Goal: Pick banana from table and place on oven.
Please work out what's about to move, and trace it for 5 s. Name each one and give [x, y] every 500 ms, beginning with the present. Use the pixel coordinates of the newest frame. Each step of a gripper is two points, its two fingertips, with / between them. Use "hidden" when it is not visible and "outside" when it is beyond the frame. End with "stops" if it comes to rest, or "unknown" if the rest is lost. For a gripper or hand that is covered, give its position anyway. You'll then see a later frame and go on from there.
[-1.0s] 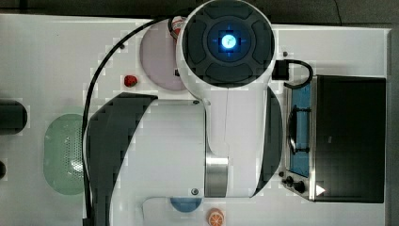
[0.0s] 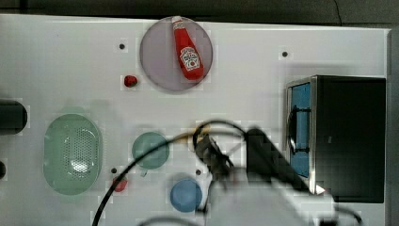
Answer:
peeled toy banana: [194, 139] [194, 139] [194, 139] hidden hidden hidden hidden [224, 113] [268, 116] [304, 121] [324, 127]
gripper: [243, 190]/[213, 151] [227, 156]/[206, 128] [212, 148]/[193, 126] [210, 154]/[194, 134] [198, 152]/[185, 139] [193, 144]/[185, 137] [196, 130]/[187, 121] [213, 134]/[202, 121] [271, 132]/[260, 117] [342, 141]/[333, 130] [365, 158]/[355, 151]

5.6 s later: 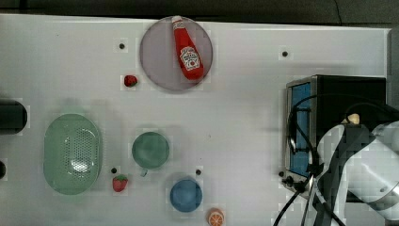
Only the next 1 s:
gripper: [373, 154]/[344, 137] [385, 150]/[350, 132] [356, 140]/[315, 116]

